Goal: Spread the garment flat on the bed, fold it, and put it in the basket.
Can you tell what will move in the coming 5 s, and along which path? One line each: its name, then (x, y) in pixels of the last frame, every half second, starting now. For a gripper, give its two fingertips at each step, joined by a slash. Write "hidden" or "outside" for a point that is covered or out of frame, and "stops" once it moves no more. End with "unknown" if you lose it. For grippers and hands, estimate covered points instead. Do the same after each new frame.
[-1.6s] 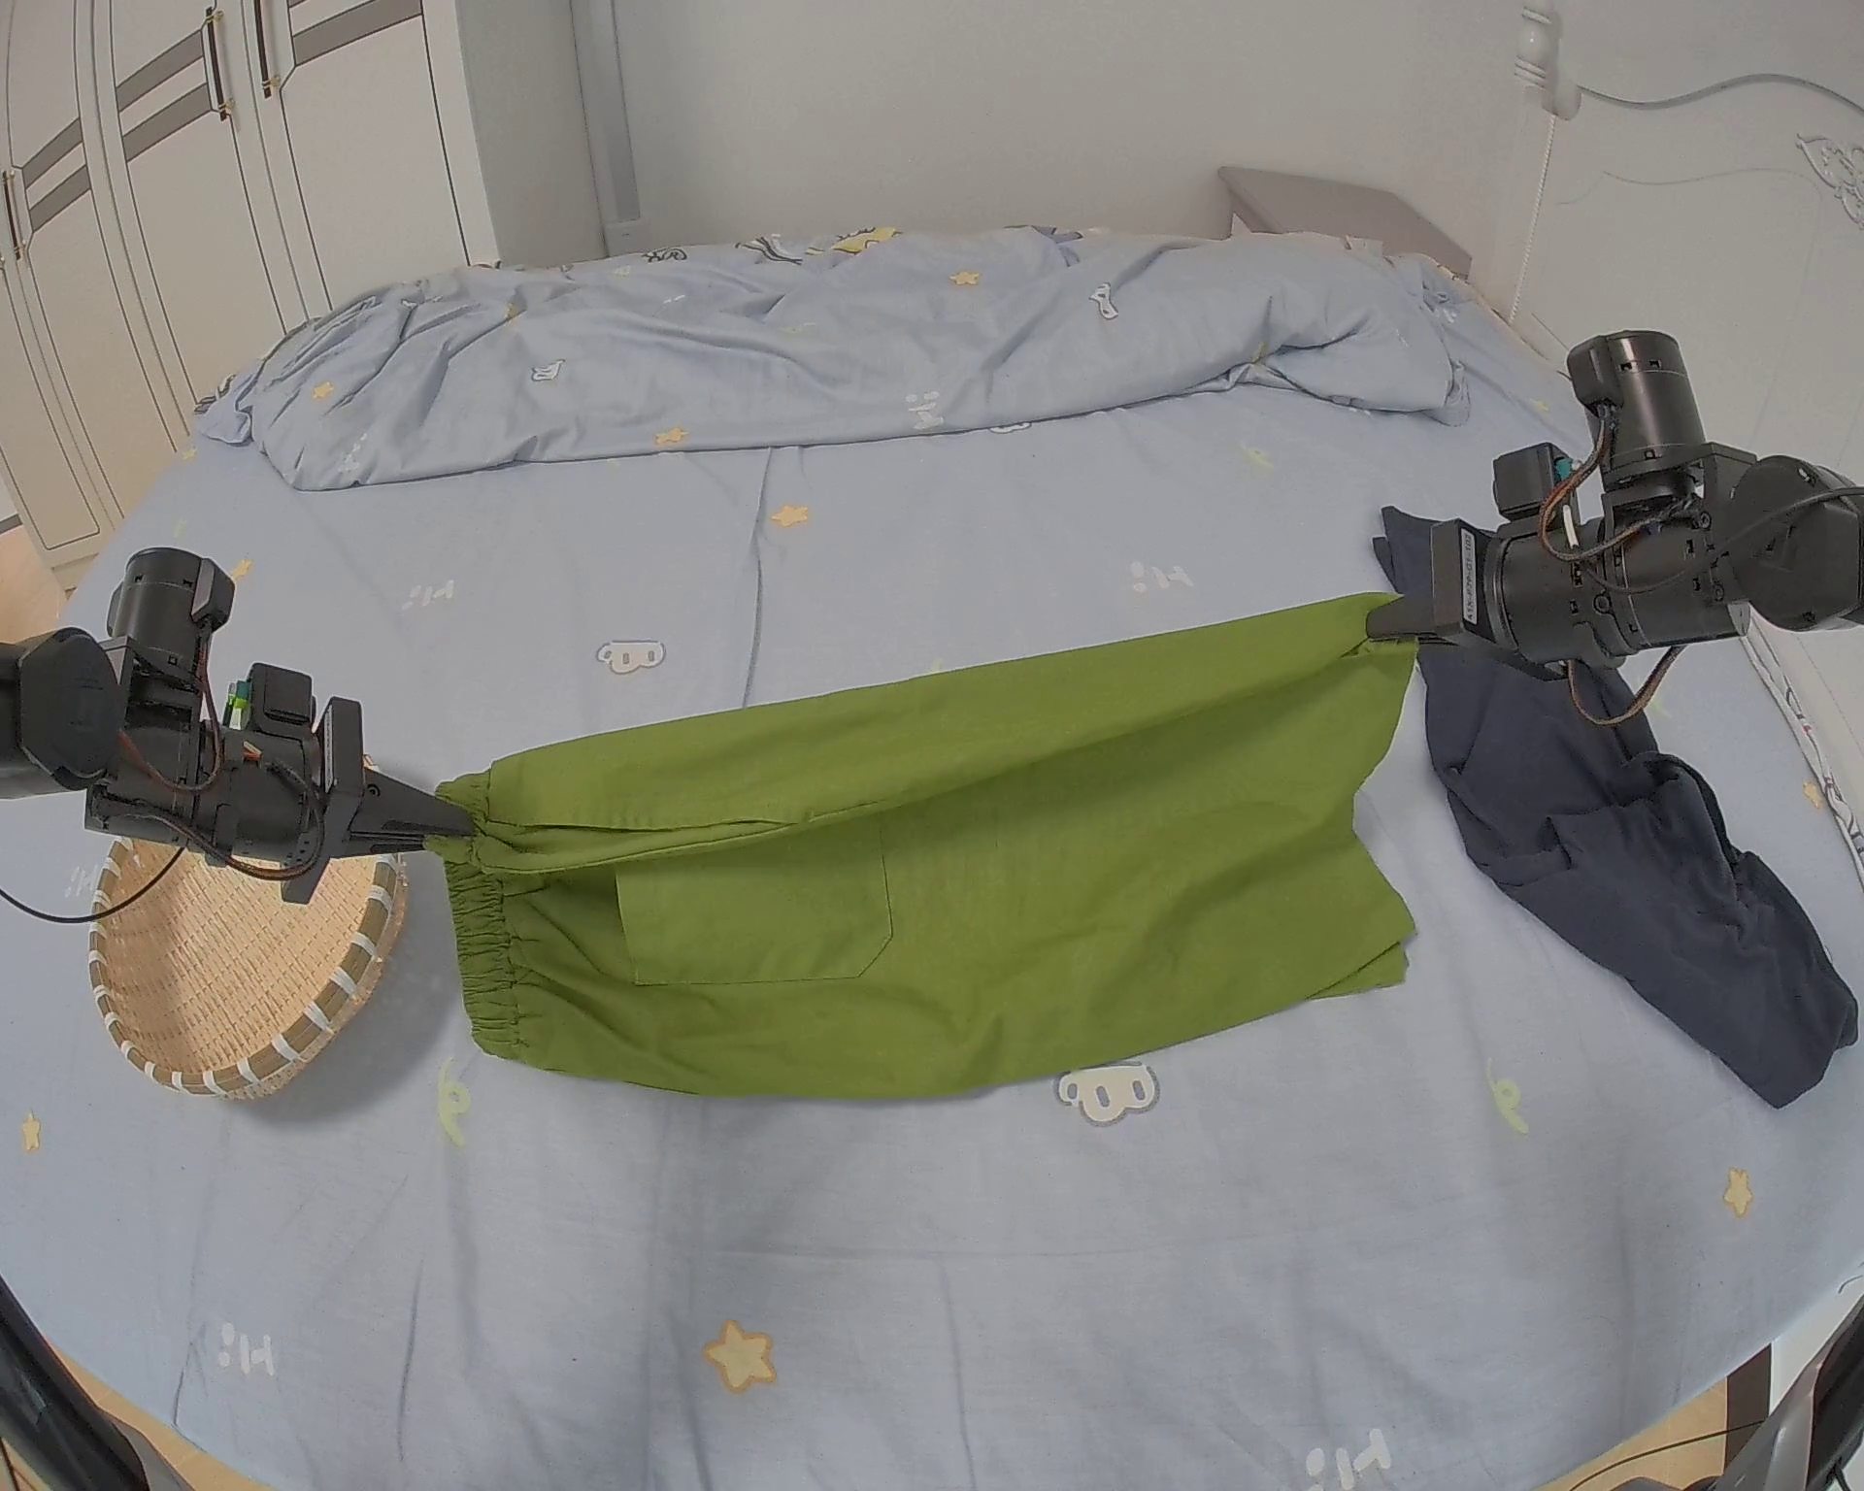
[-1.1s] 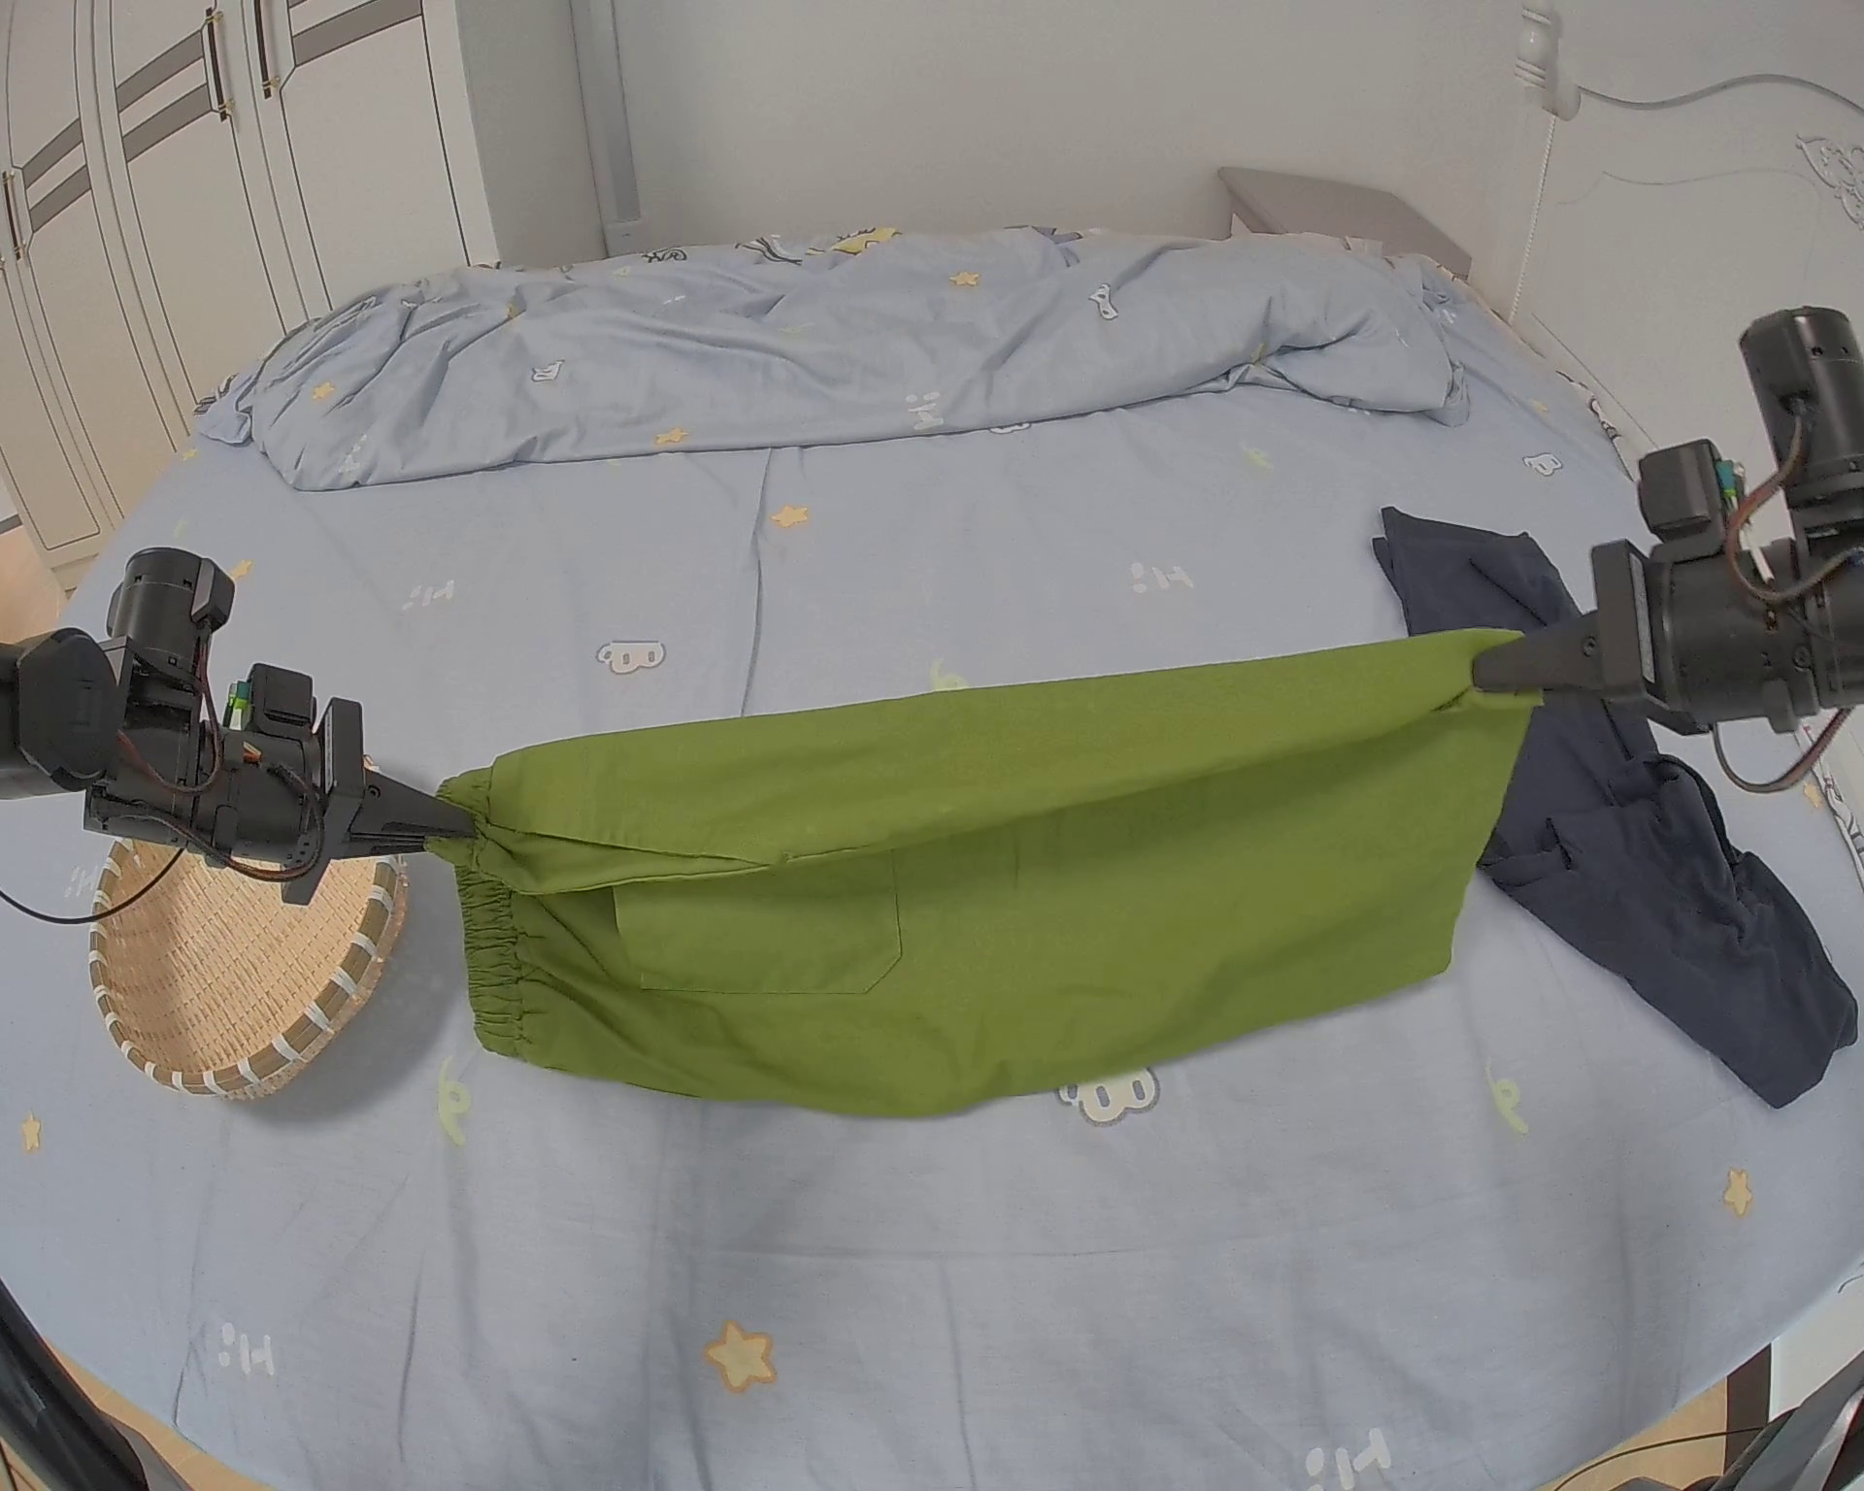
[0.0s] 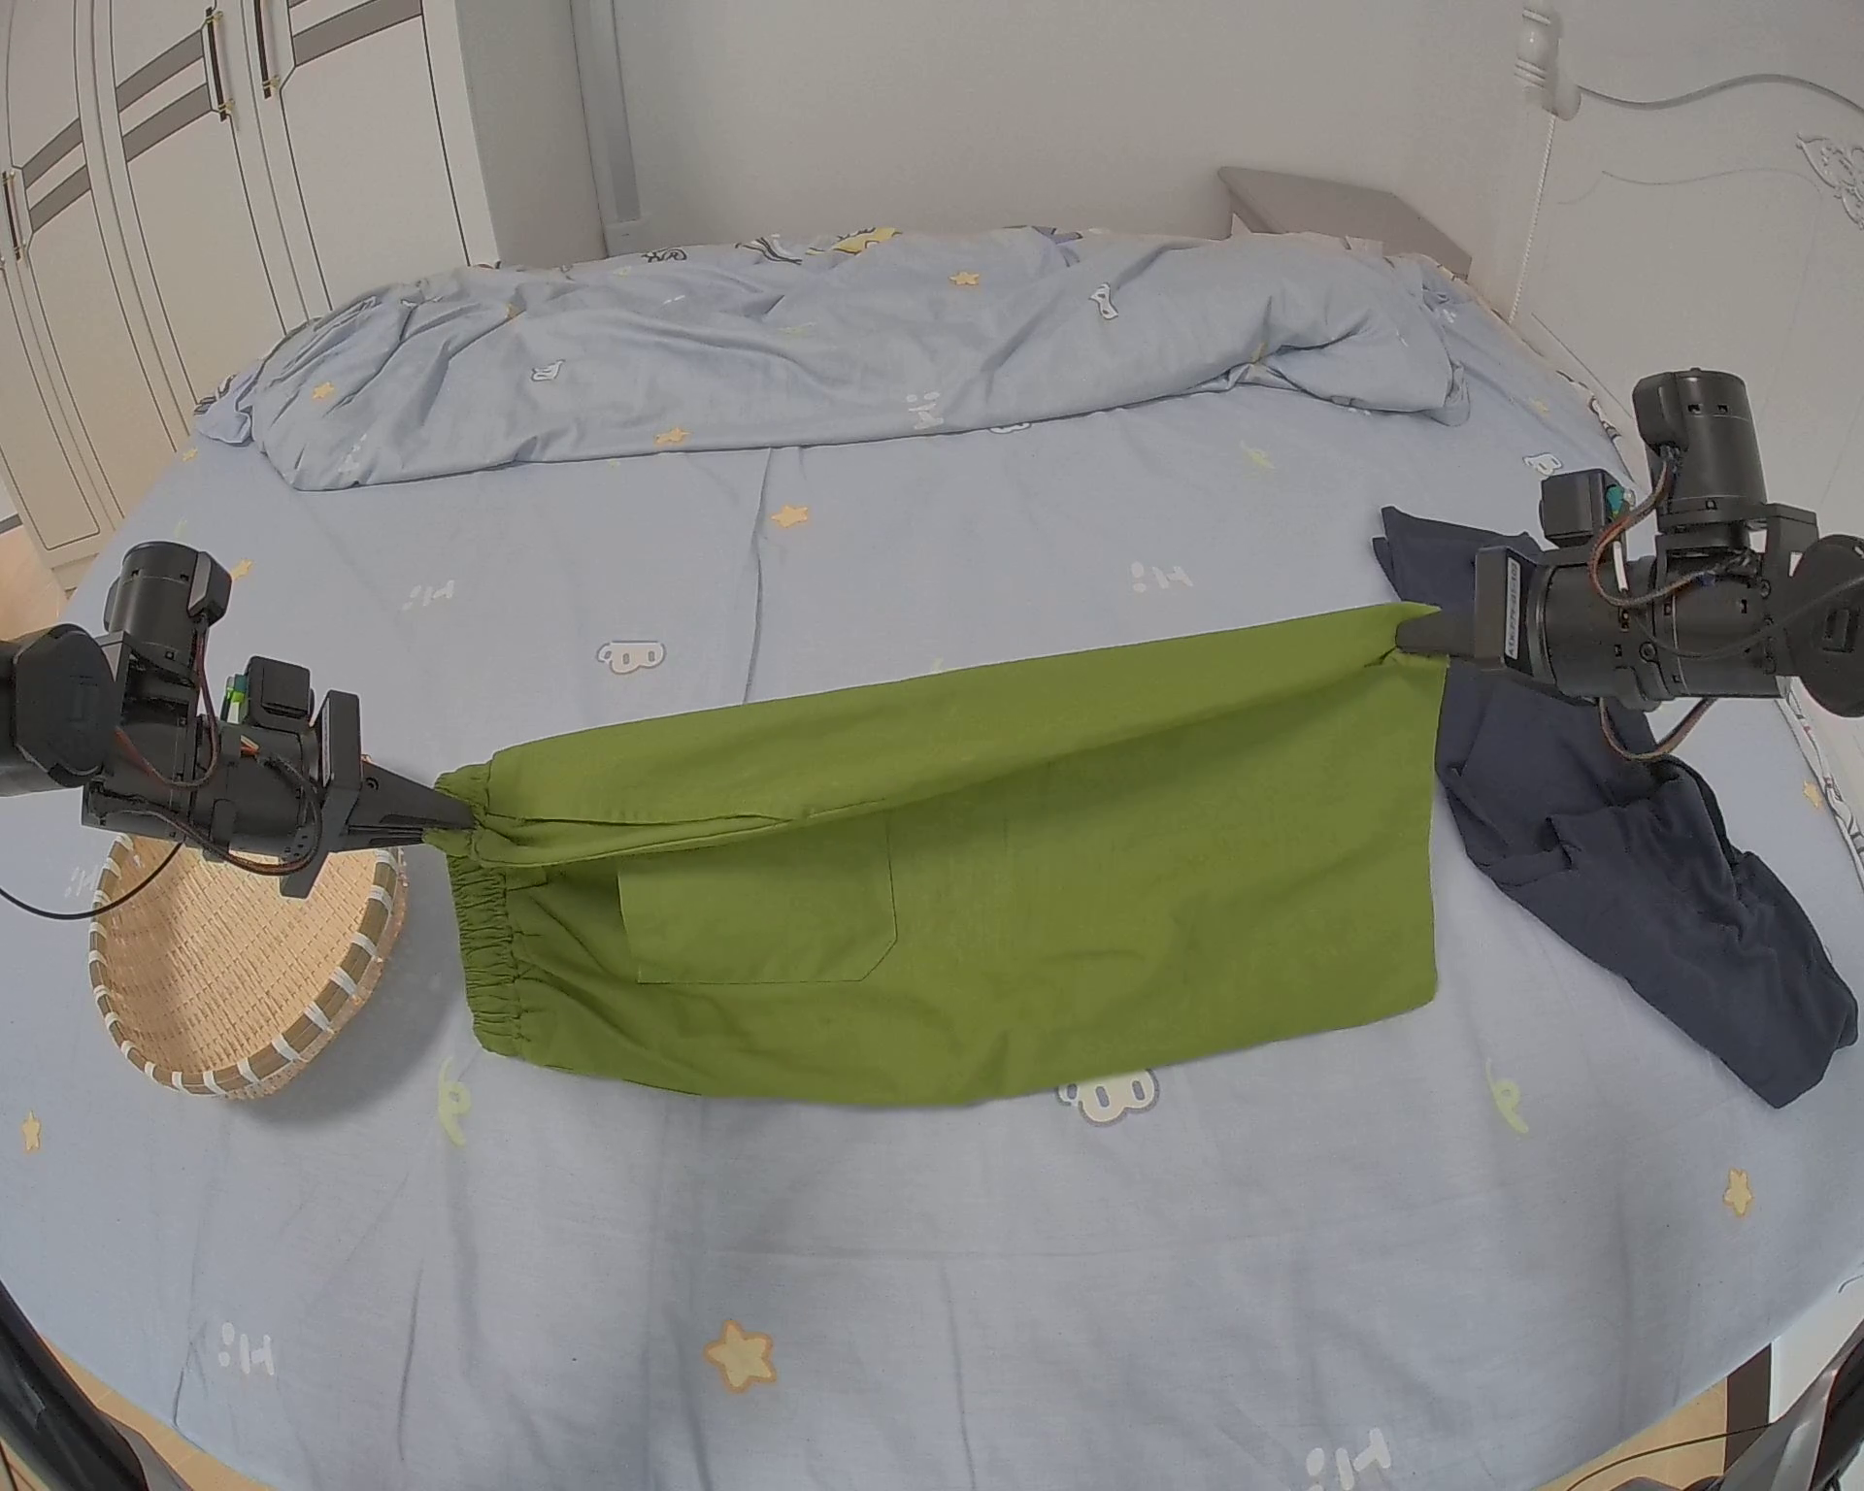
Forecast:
robot's left gripper: (458, 813)/(464, 805) (453, 814)/(459, 806) (458, 808)/(464, 800) (469, 801)/(475, 794) (481, 797)/(500, 774) (497, 822)/(569, 736) (547, 801)/(620, 720) (559, 730)/(617, 640) (506, 753)/(567, 653) (493, 865)/(572, 823) (501, 891)/(588, 862)
robot's right gripper: (1408, 636)/(1418, 639) (1348, 603)/(1358, 606) (1331, 646)/(1340, 648) (1328, 657)/(1337, 659) (1314, 672)/(1341, 679) (1270, 672)/(1374, 698) (1291, 673)/(1394, 702) (1330, 666)/(1431, 699) (1334, 650)/(1422, 704) (1374, 668)/(1447, 737) (1370, 674)/(1443, 743)

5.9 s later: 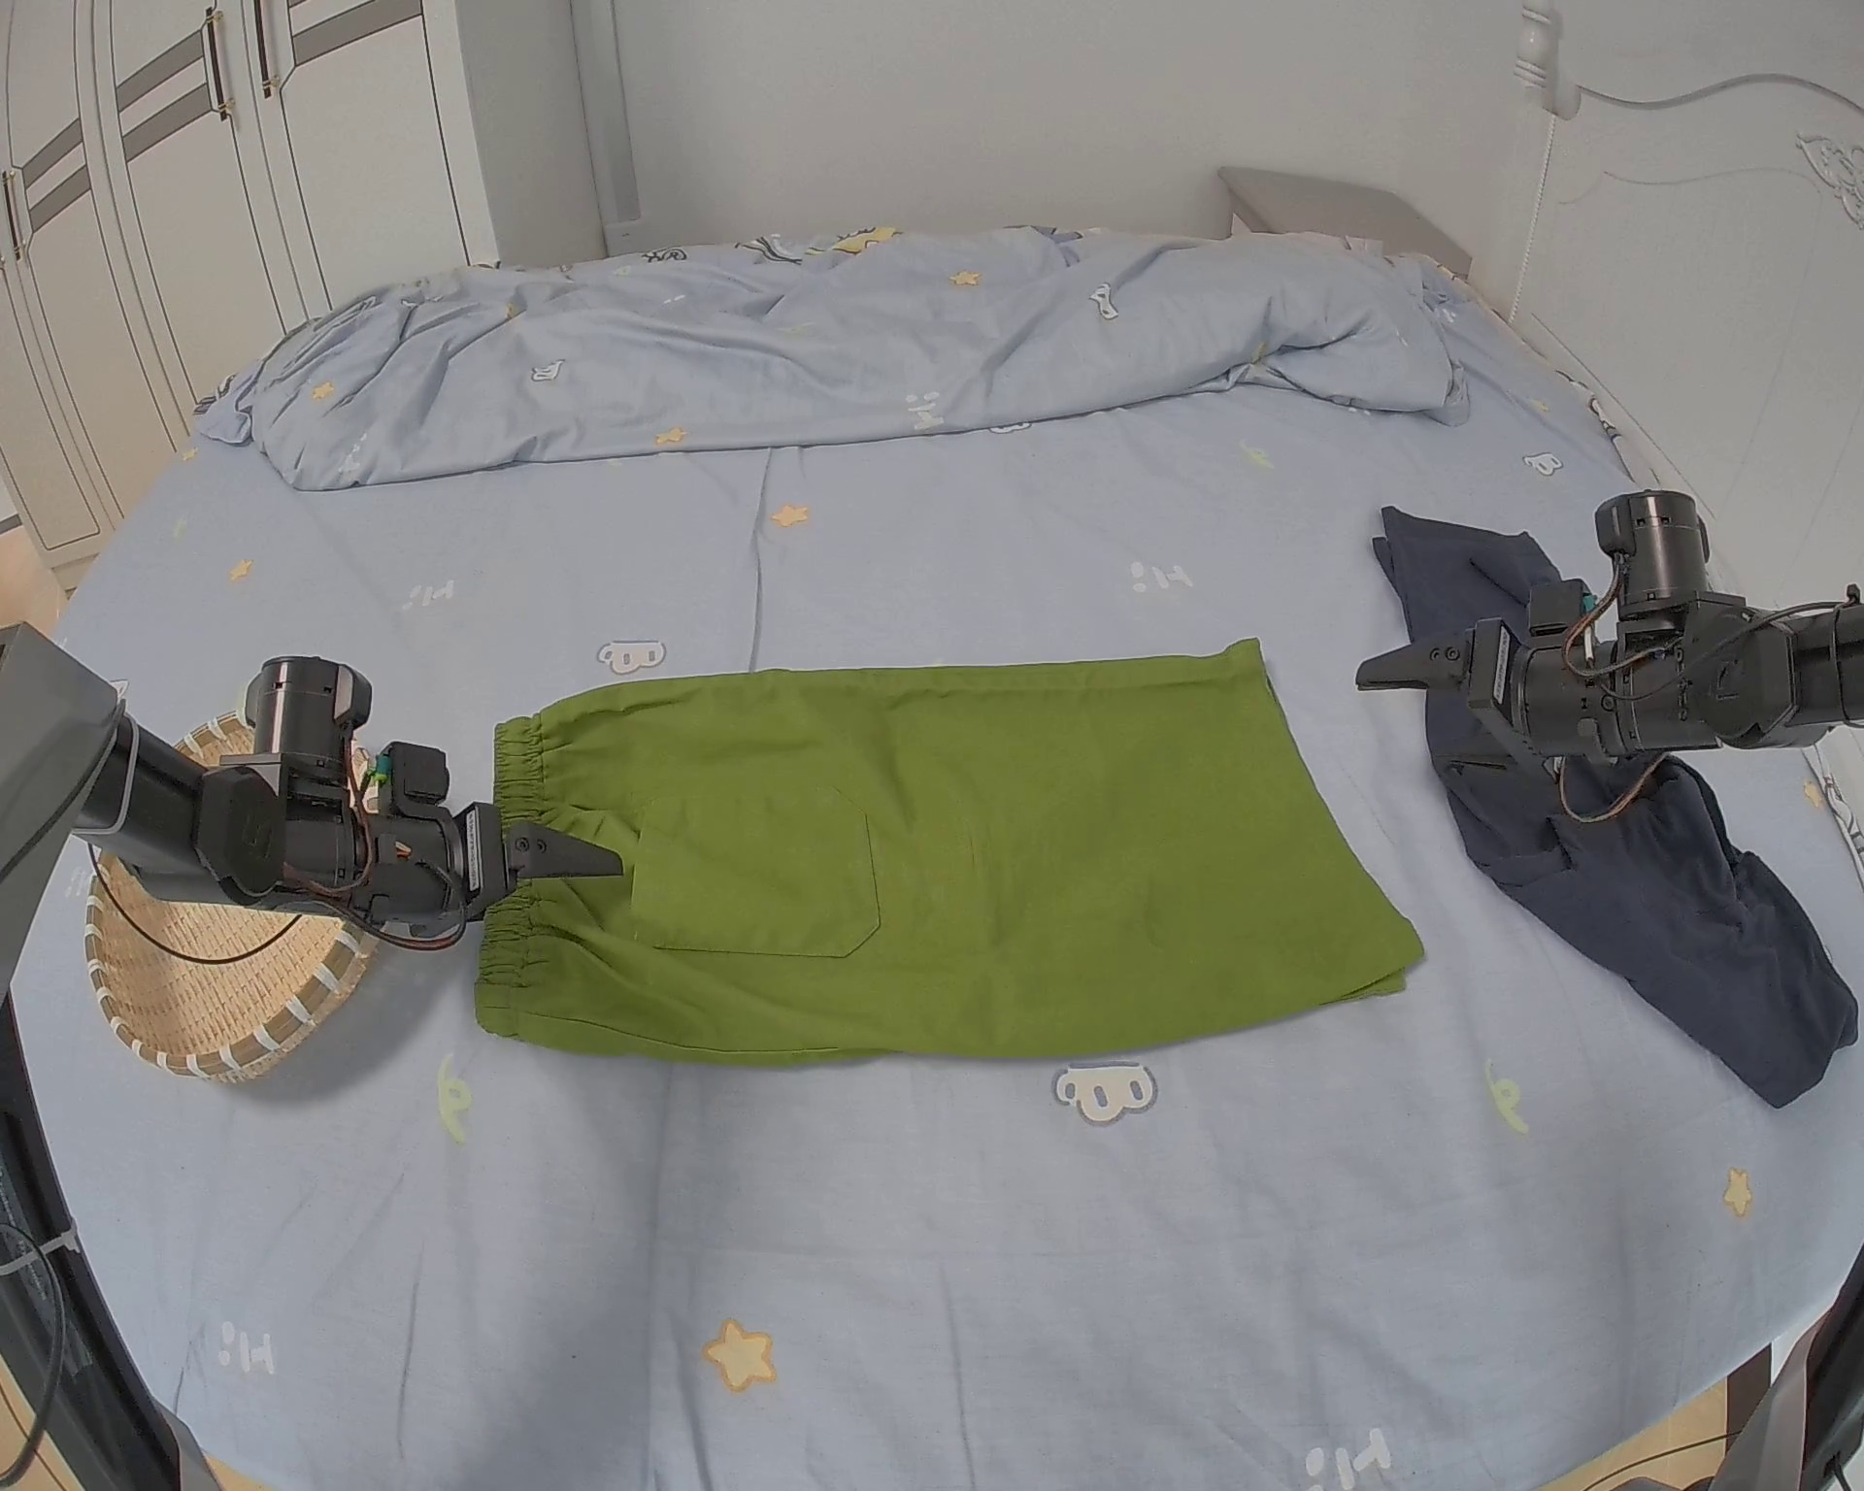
green shorts: (932, 856) (930, 856) (926, 856) (926, 856) (926, 856) (926, 856) (928, 872) (938, 964) (954, 1161) (940, 1213) (909, 1201)
robot's left gripper: (539, 890)/(616, 855) (572, 875)/(584, 869) (566, 861)/(578, 855) (569, 859)/(580, 853) (569, 860)/(581, 854) (568, 860)/(580, 854) (559, 870)/(571, 864) (533, 963)/(546, 956) (523, 1187)/(536, 1183) (514, 1217)/(527, 1214) (447, 1144)/(460, 1139)
robot's right gripper: (1363, 679)/(1438, 747) (1367, 722)/(1443, 788) (1356, 820)/(1436, 876) (1316, 859)/(1401, 910) (1289, 900)/(1376, 945) (1333, 930)/(1349, 938) (1372, 910)/(1380, 915) (1440, 1001)/(1449, 1006) (1491, 1262)/(1500, 1264) (1454, 1283)/(1526, 1294) (1439, 981)/(1519, 1036)

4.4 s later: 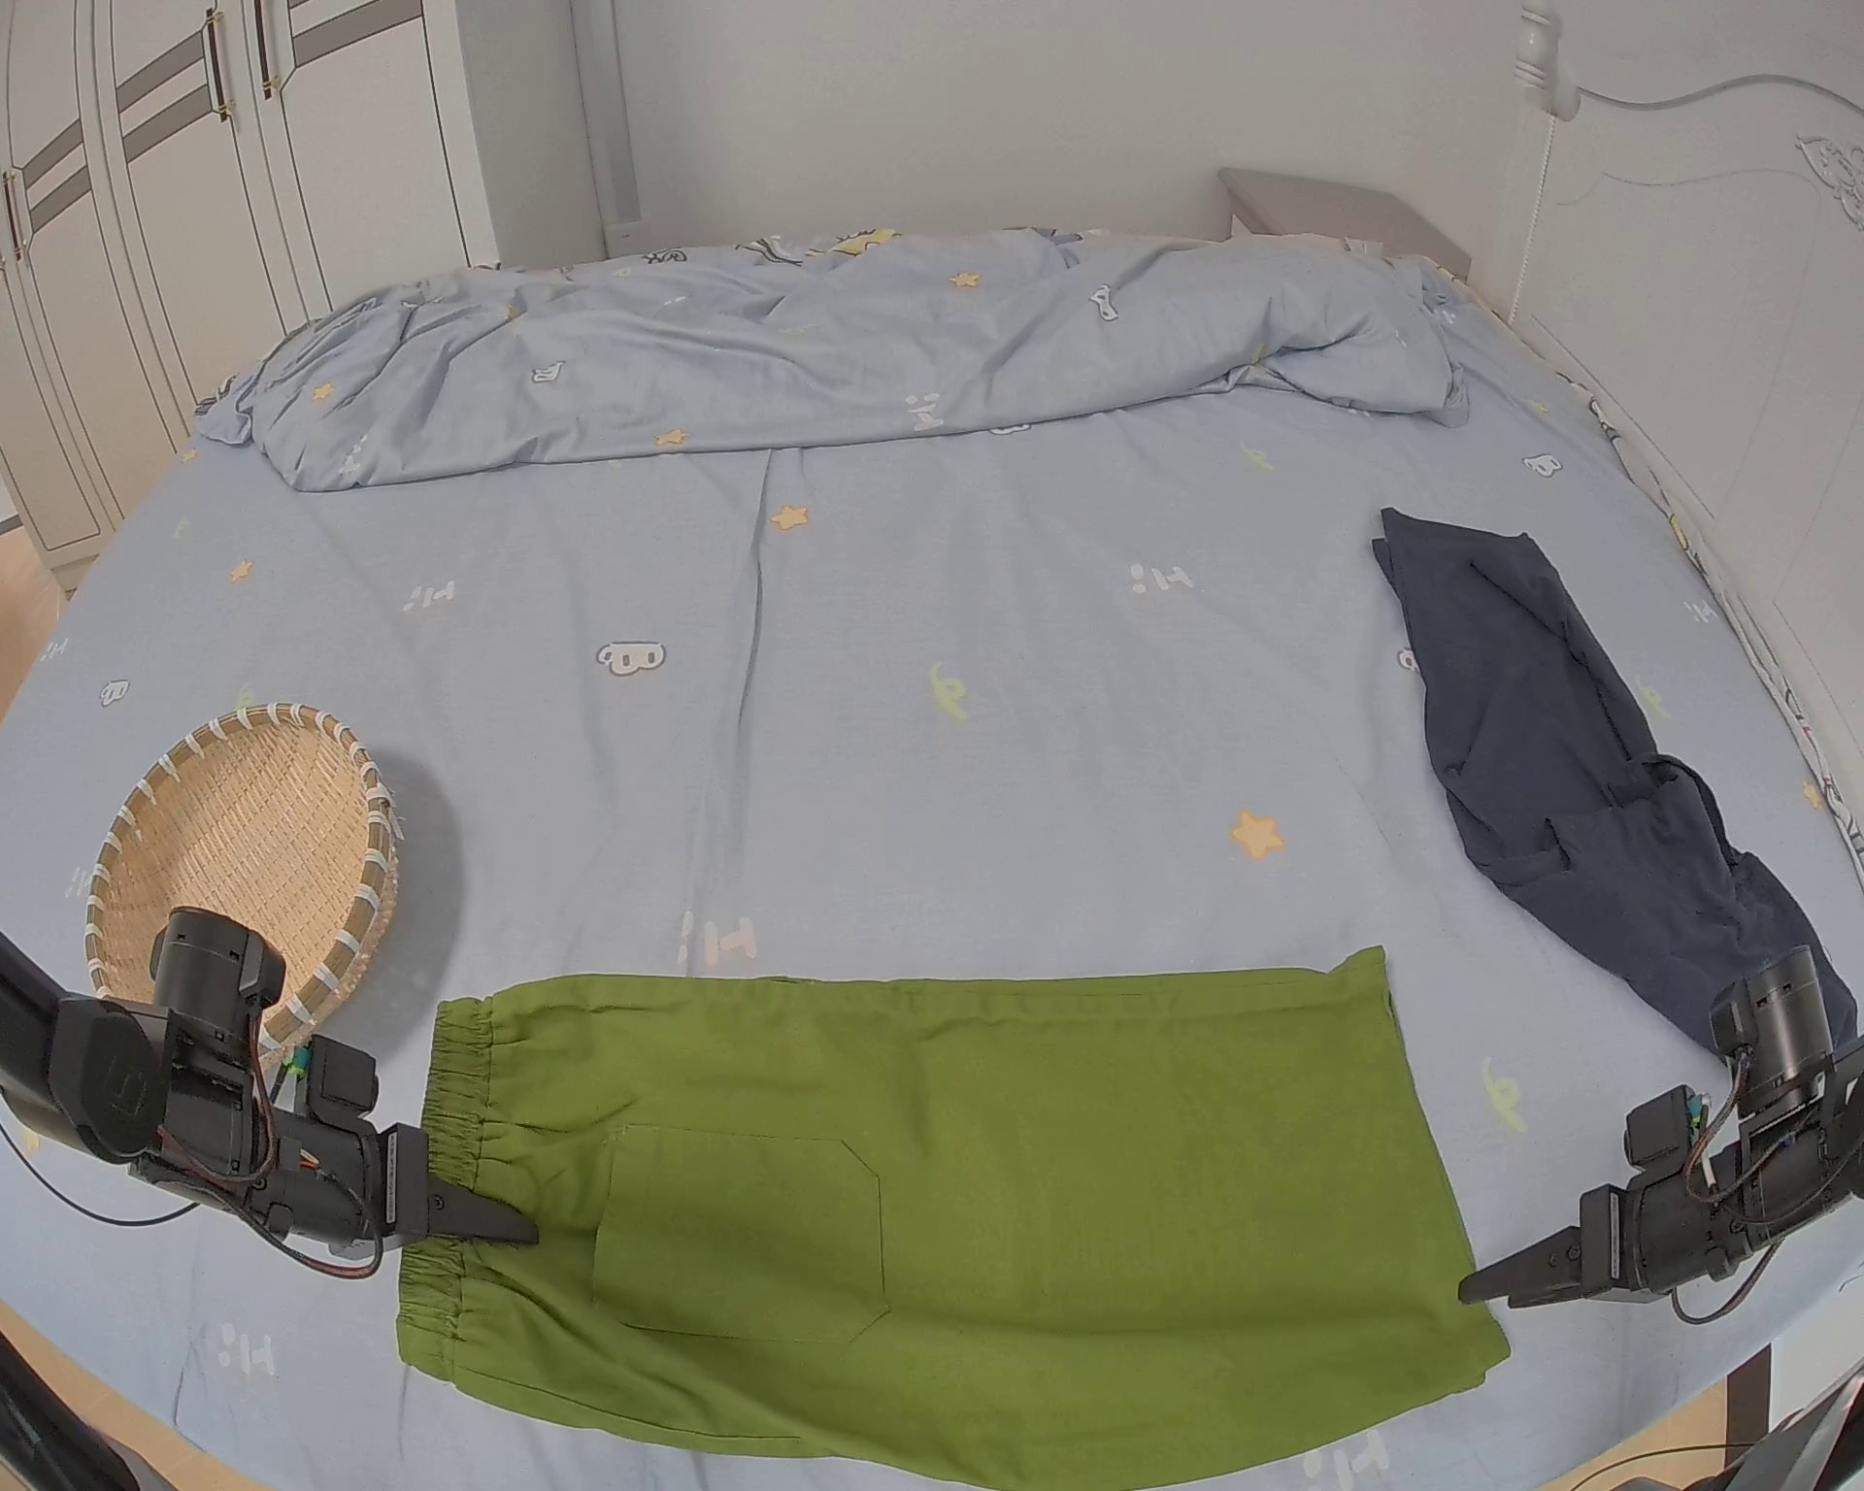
green shorts: (947, 1214) (914, 1206) (885, 1184) (856, 1163) (941, 1155) (1026, 1167) (1070, 1192) (1081, 1223) stops
robot's left gripper: (517, 1221)/(530, 1218) (474, 1175)/(488, 1171) (368, 1057)/(381, 1051) (464, 1017)/(490, 1017) (785, 1024)/(826, 1027) (999, 1085)/(1044, 1087) (1151, 1078)/(1307, 1061) (1149, 1092)/(1408, 1030) (730, 1095)/(890, 1073) (755, 1194)/(864, 1192) (837, 1249)/(948, 1262)
robot's right gripper: (1466, 1290)/(1515, 1296) (1444, 1043)/(1522, 1091) (1425, 938)/(1510, 999) (1423, 939)/(1509, 999) (1425, 938)/(1511, 999) (1428, 939)/(1518, 996) (1427, 940)/(1518, 998) (1429, 936)/(1519, 994) (1431, 864)/(1518, 929) (1432, 800)/(1512, 874) (1432, 803)/(1512, 877)

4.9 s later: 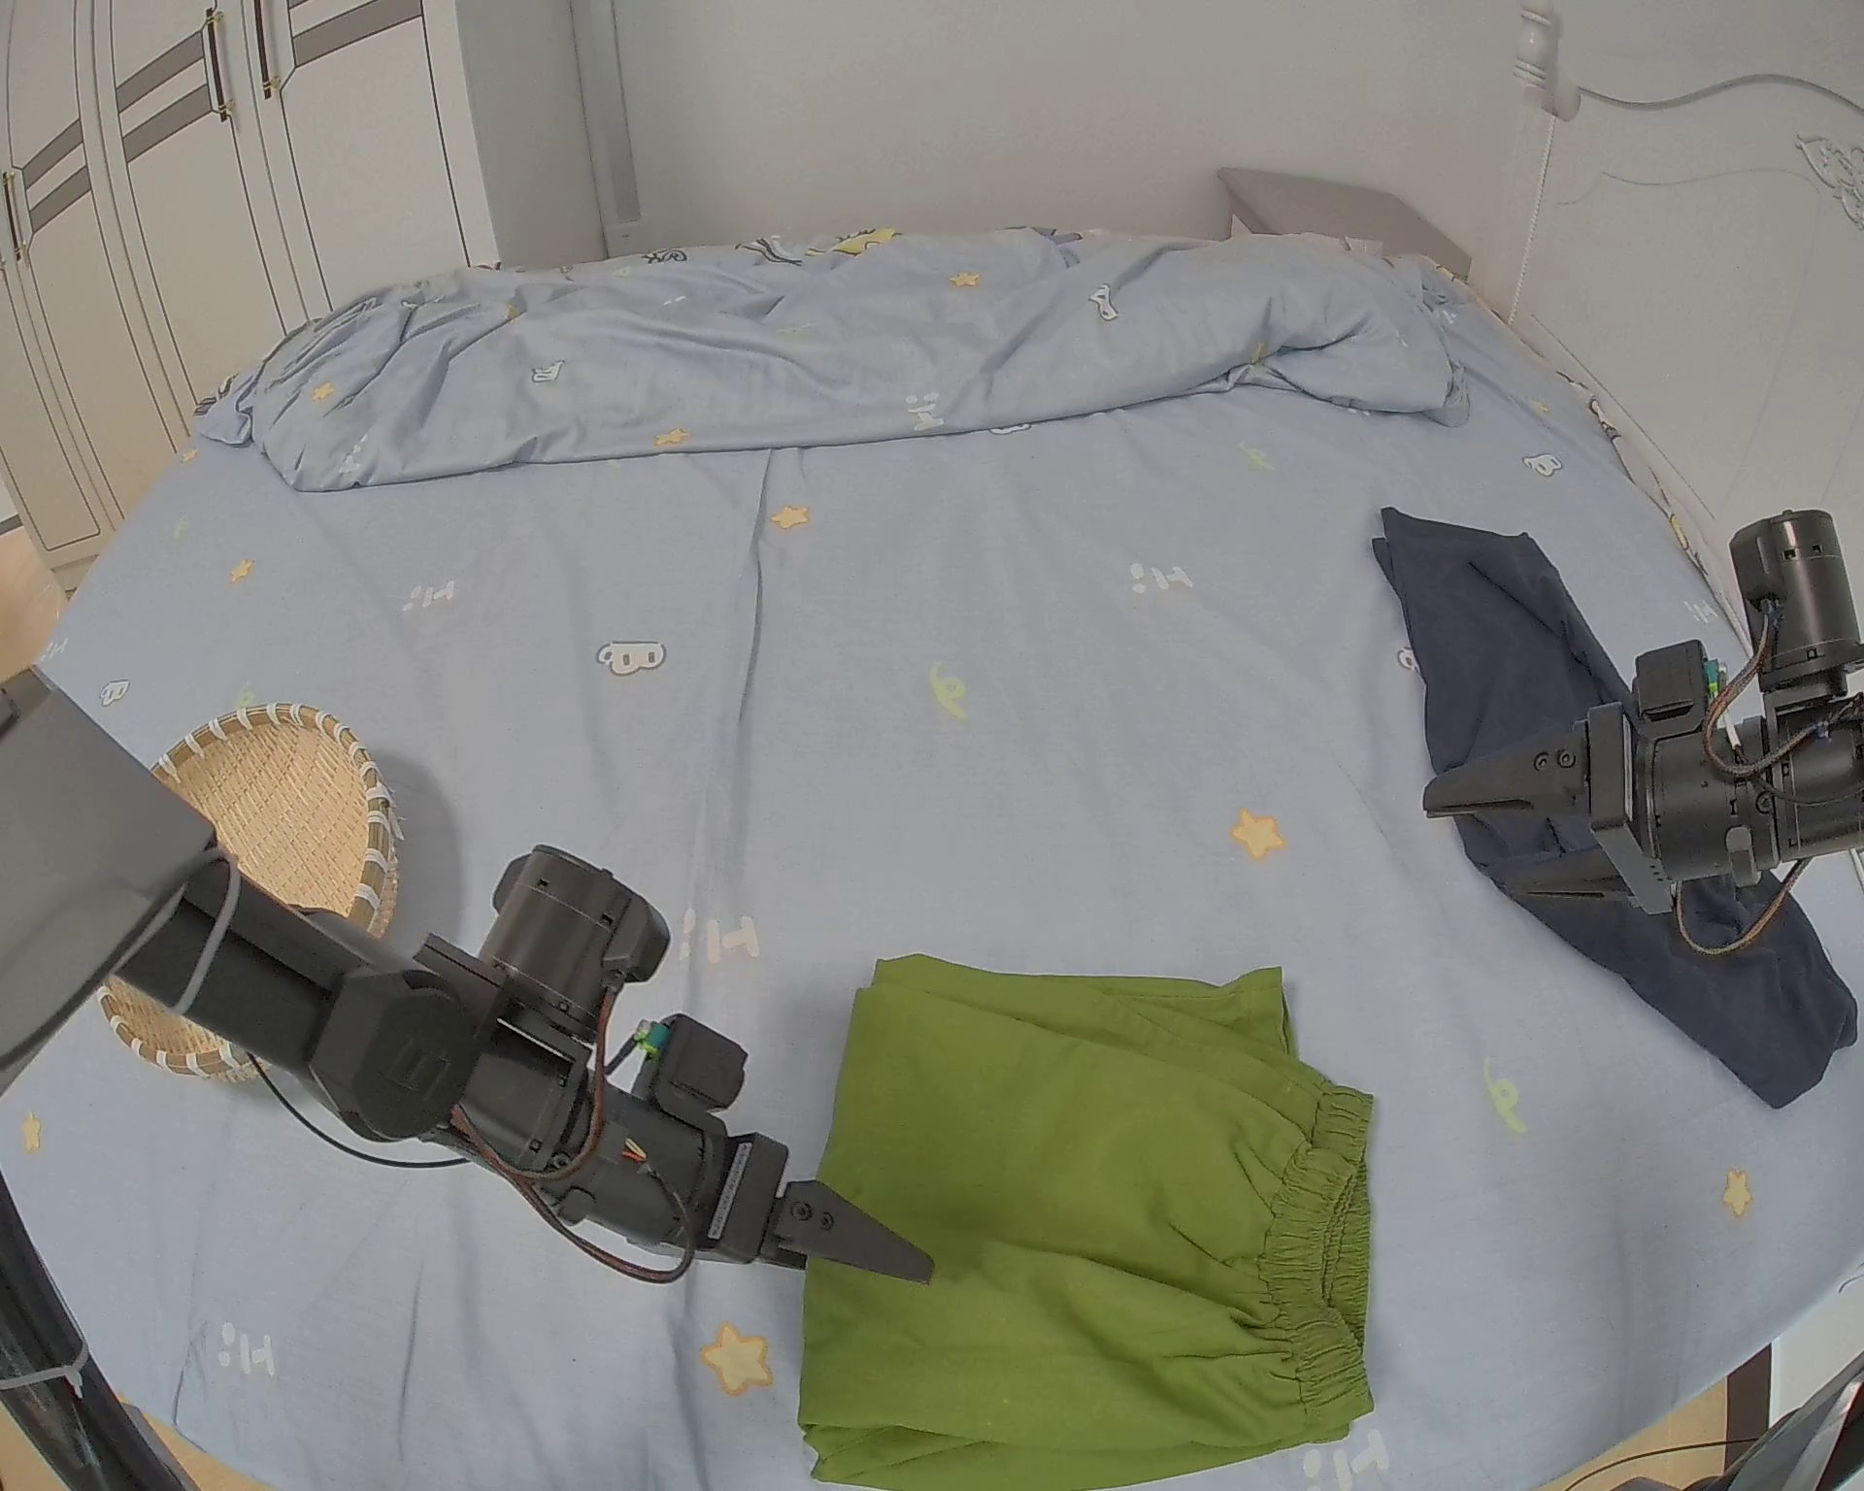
green shorts: (1081, 1223) (1081, 1223) (1078, 1223) (956, 1162) (807, 1084) (659, 1006) (634, 990) (672, 1009) (698, 1013) (667, 862) (587, 759)
round wicker basket: (242, 891) (242, 891) (242, 891) (242, 891) (242, 891) (242, 891) (265, 893) (355, 903) (394, 922) stops
robot's left gripper: (817, 1246)/(928, 1254) (912, 1268)/(1020, 1299) (955, 1285)/(977, 1291) (874, 1185)/(886, 1185) (596, 996)/(606, 992) (557, 936)/(566, 931) (542, 914)/(551, 909) (585, 961)/(594, 960) (676, 942)/(688, 949) (542, 690)/(552, 693) (606, 630)/(615, 632)

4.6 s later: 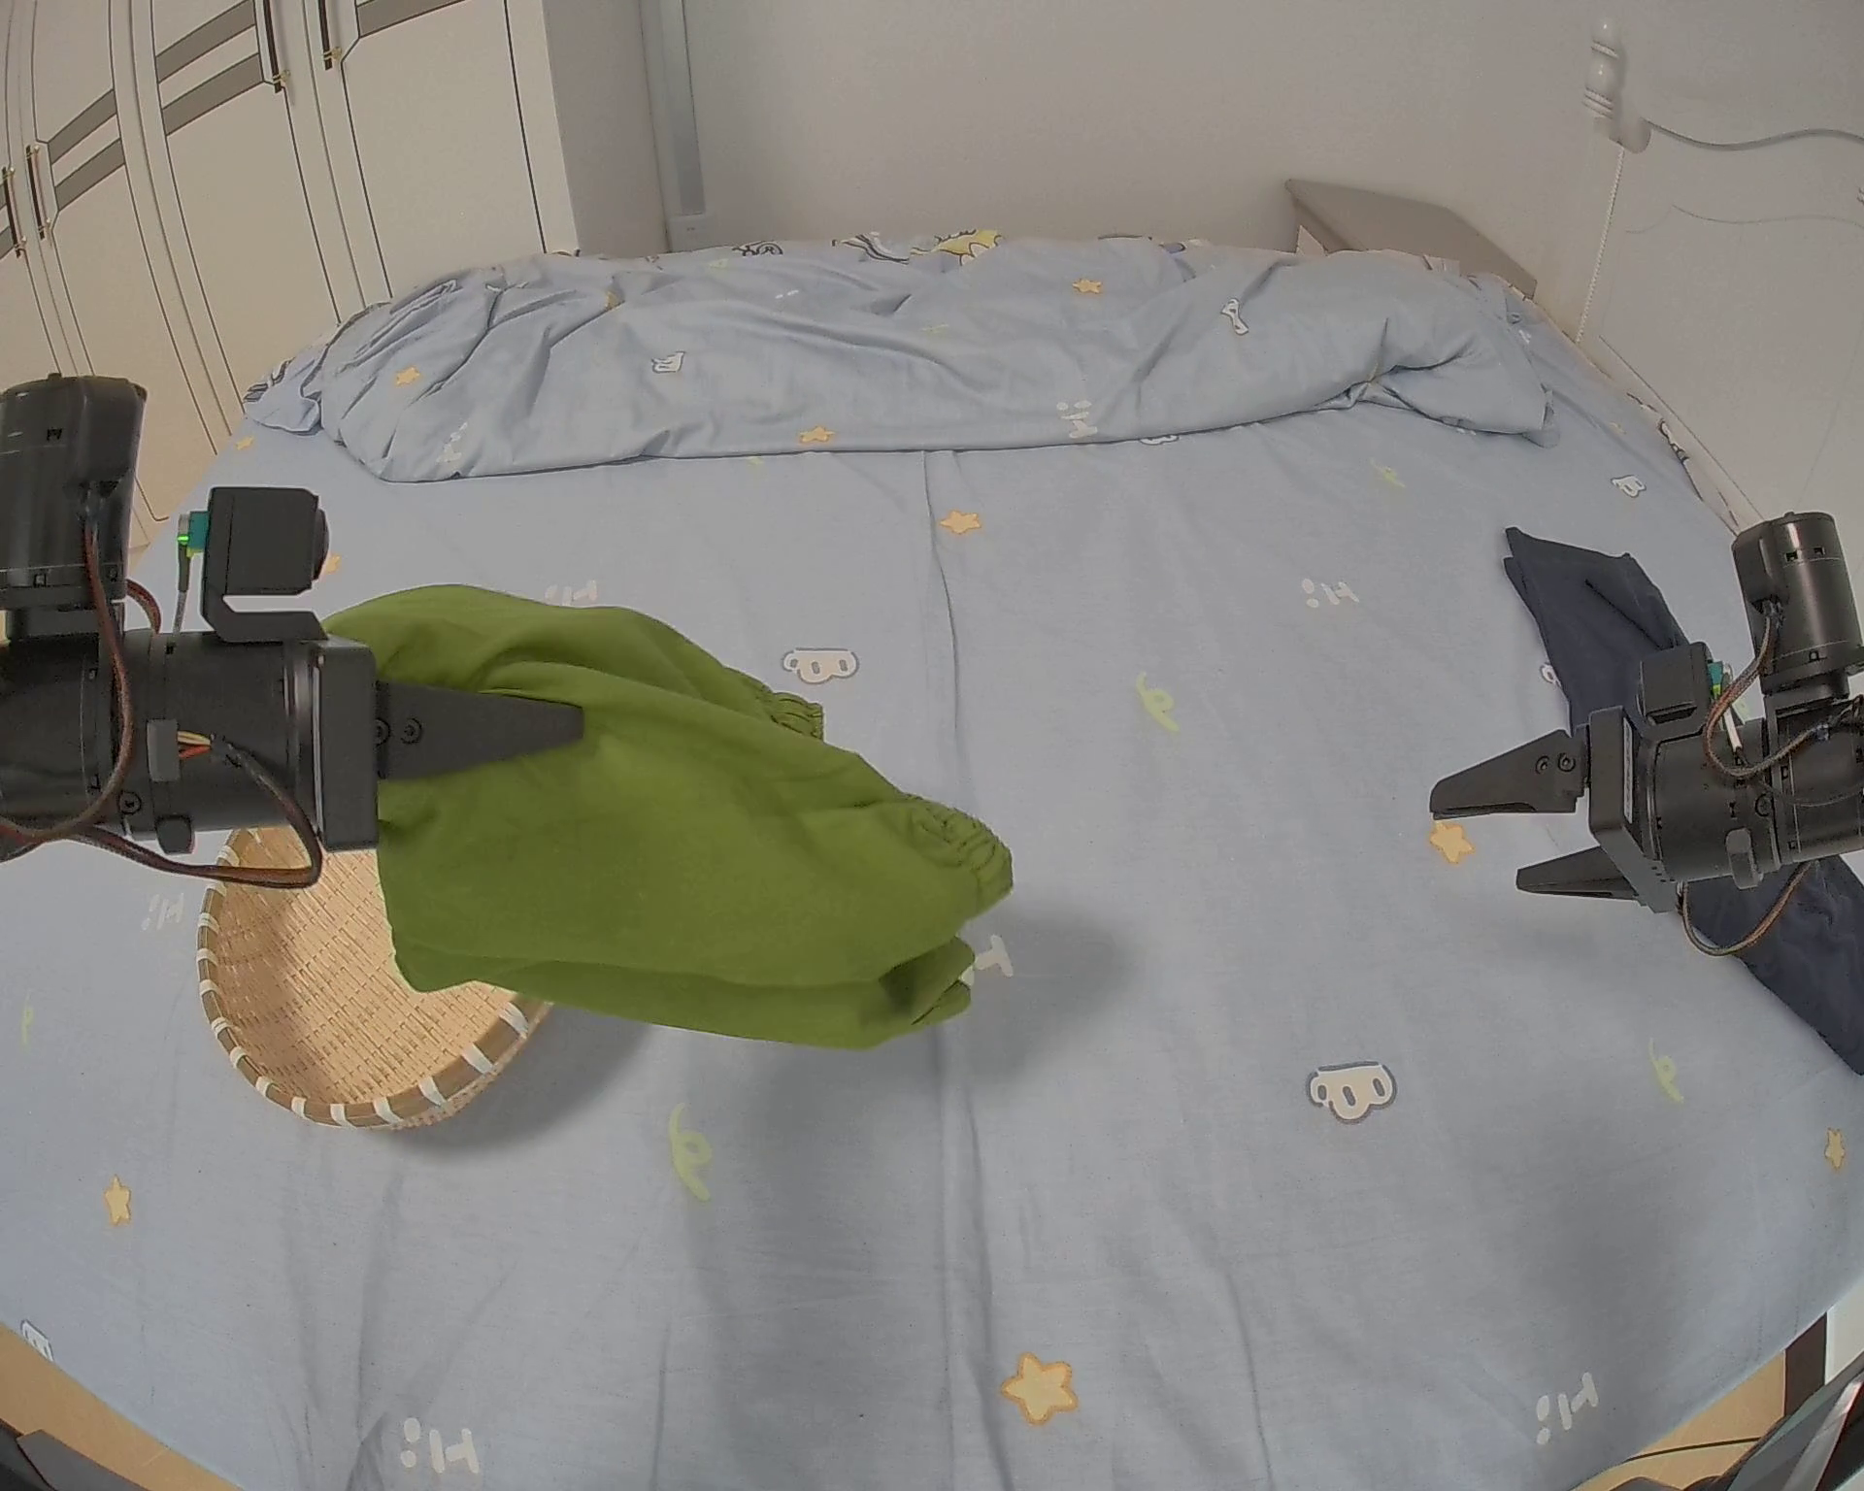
green shorts: (658, 824) (570, 743) (481, 661) (393, 580) (390, 696) (451, 865) (460, 894) (475, 901) (492, 935) (470, 942) (466, 944)
round wicker basket: (396, 920) (396, 920) (396, 920) (396, 920) (396, 911) (402, 914) (405, 920) (407, 925) (422, 961) stops
robot's left gripper: (572, 695)/(581, 698) (569, 585)/(578, 586) (437, 445)/(444, 444) (293, 418)/(298, 416) (305, 564)/(309, 561) (354, 838)/(359, 833) (384, 966)/(393, 962) (431, 1014)/(441, 1010) (479, 1084)/(490, 1081) (410, 1063)/(532, 1034) (315, 1031)/(441, 1025)

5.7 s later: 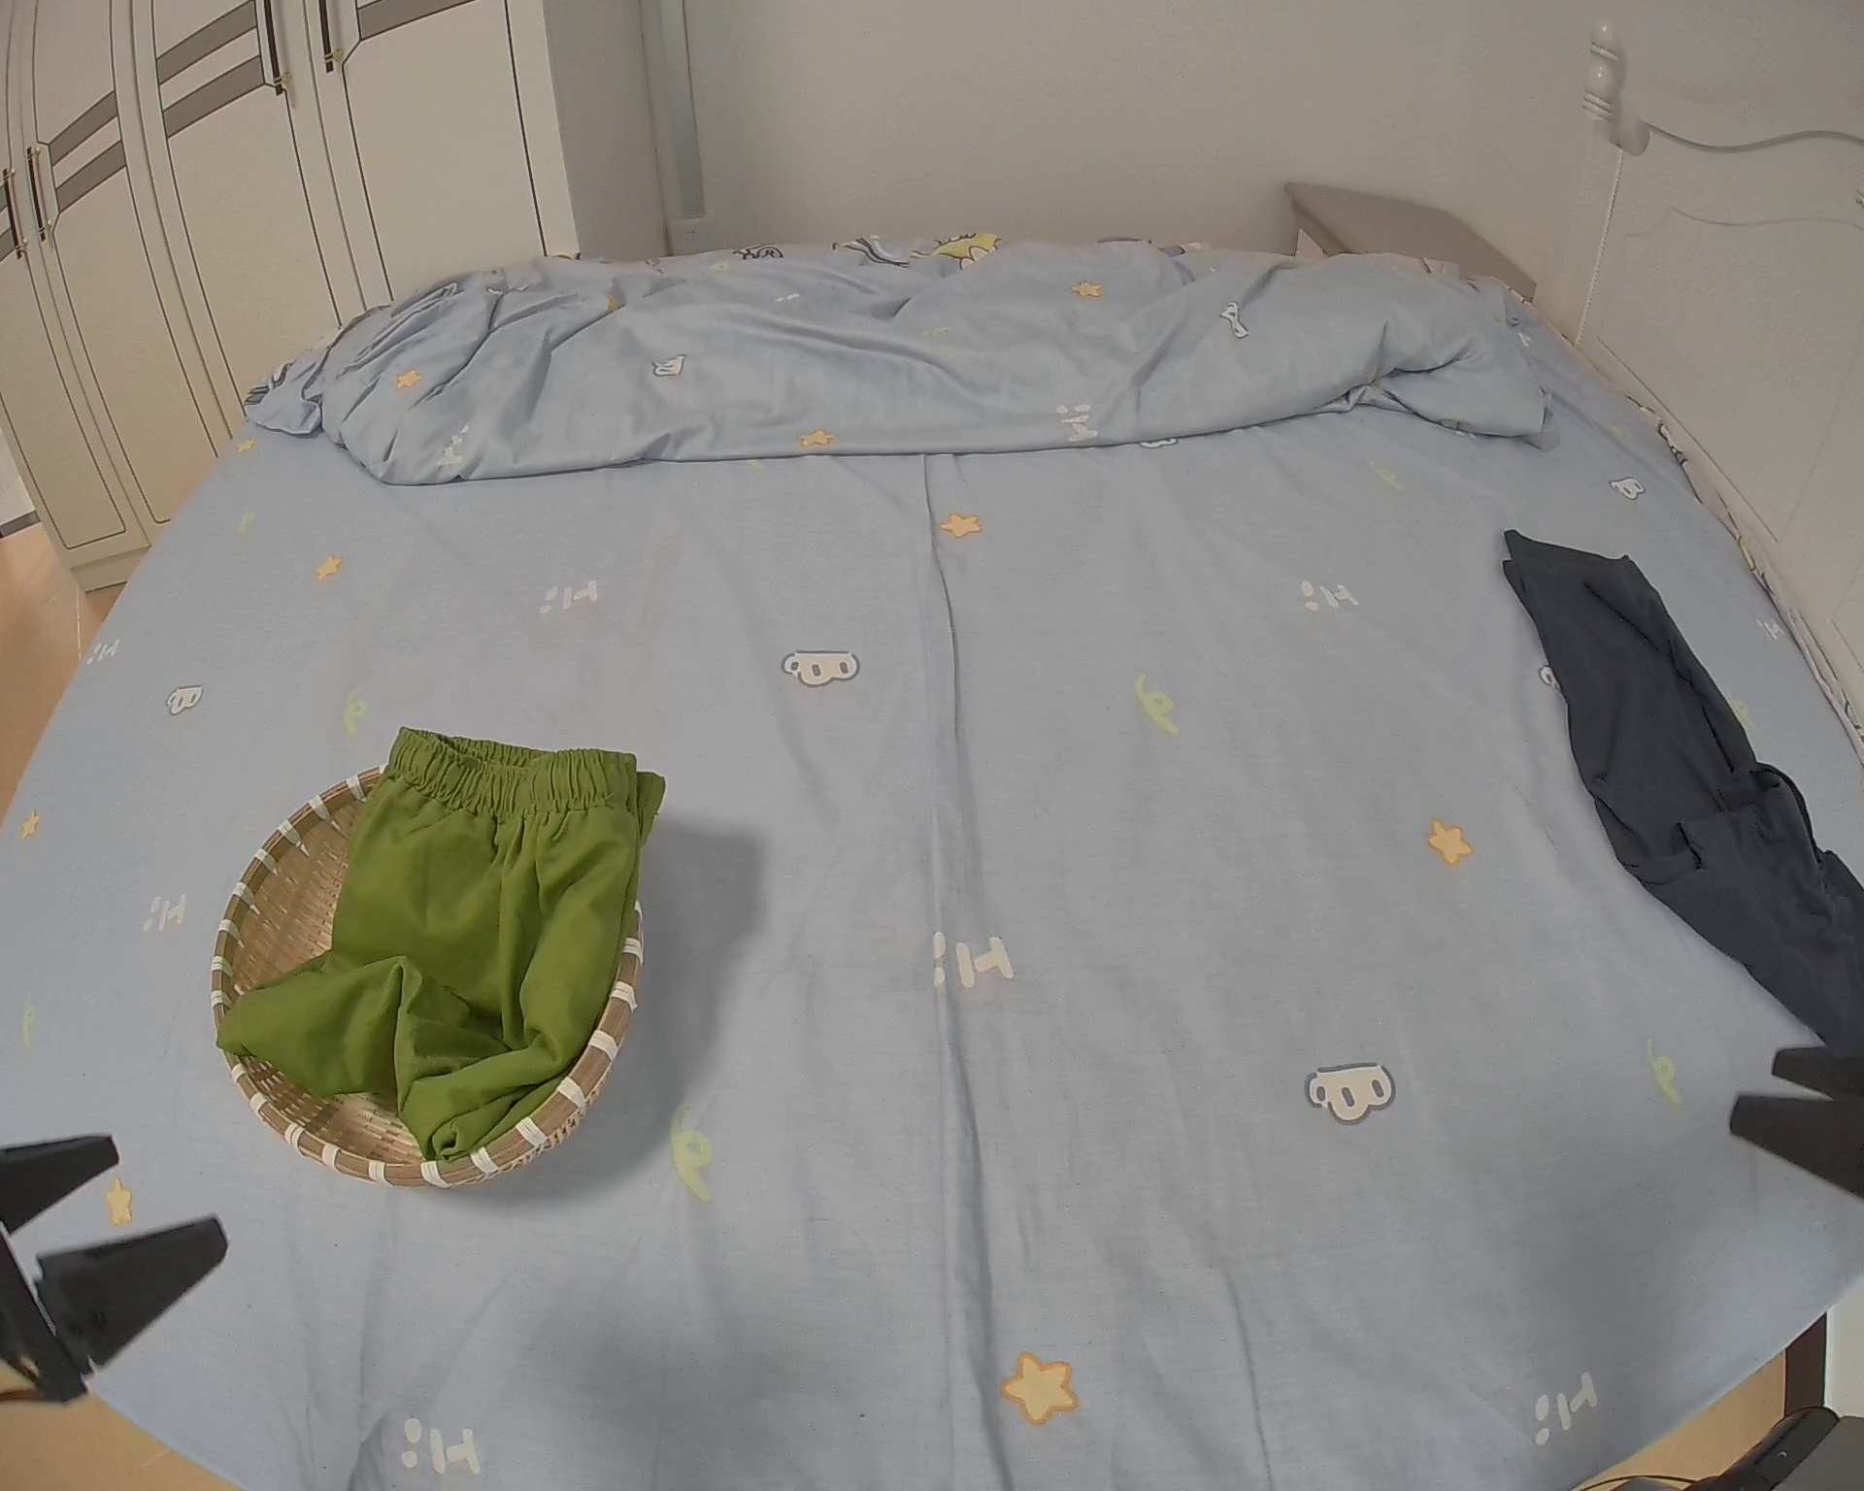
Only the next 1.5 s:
robot's left gripper: (110, 1132)/(209, 1211) (146, 1328)/(275, 1454) (67, 1235)/(196, 1309) (82, 1251)/(214, 1320)
robot's right gripper: (1737, 1111)/(1779, 1061) (1761, 1300)/(1833, 1215) (1762, 1209)/(1853, 1162) (1714, 1263)/(1819, 1197)

